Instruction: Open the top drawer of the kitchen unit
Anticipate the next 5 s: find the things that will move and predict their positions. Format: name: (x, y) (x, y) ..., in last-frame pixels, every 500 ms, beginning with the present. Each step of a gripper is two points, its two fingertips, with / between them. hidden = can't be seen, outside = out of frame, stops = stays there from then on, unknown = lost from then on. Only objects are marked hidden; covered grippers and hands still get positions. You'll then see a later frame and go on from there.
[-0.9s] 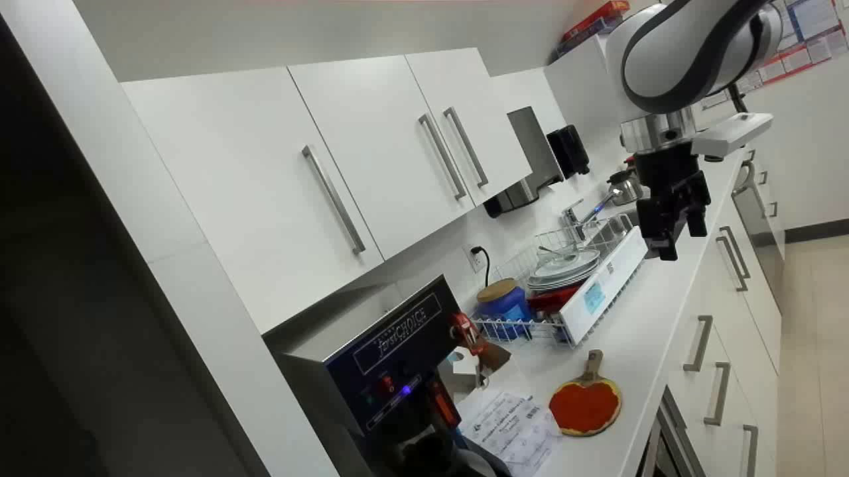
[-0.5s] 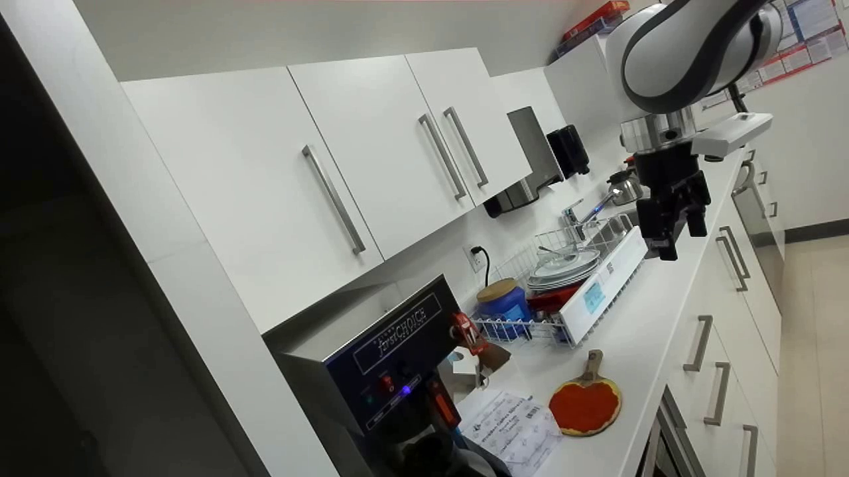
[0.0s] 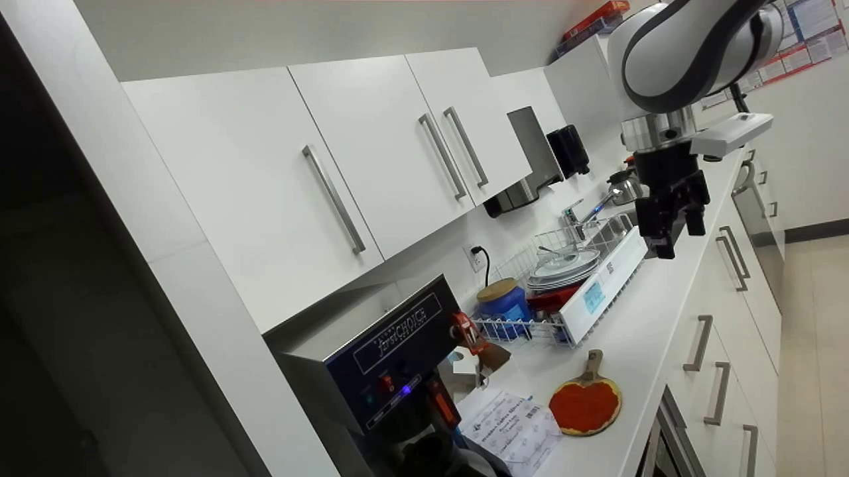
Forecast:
gripper: (693, 236)/(666, 257) (705, 225)/(671, 236) (724, 234)/(690, 238) (708, 238)/(671, 238) (697, 247)/(658, 232) (720, 277)/(686, 253) (742, 302)/(706, 278) (748, 304)/(713, 279) (768, 316)/(737, 289) (767, 333)/(737, 305) (752, 341)/(726, 313)

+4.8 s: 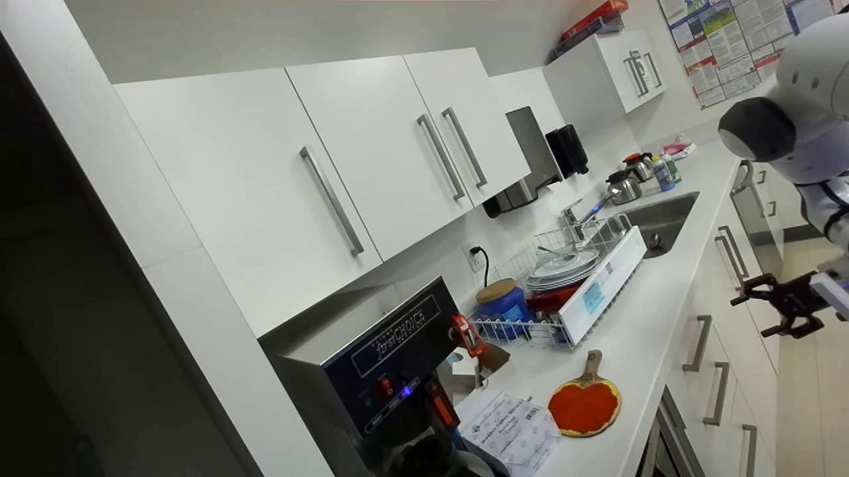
white-fronted wooden drawer: (621, 352) (621, 352) (621, 352) (621, 352) (621, 352) (621, 352) (641, 352) (671, 352) (708, 352) (745, 352) (758, 352)
gripper: (762, 335)/(733, 307) (743, 350)/(719, 322) (733, 354)/(712, 326) (718, 355)/(700, 327) (704, 351)/(695, 337) (698, 345)/(695, 340) (706, 345)/(703, 340) (741, 345)/(738, 340) (800, 346)/(797, 340) outside outside

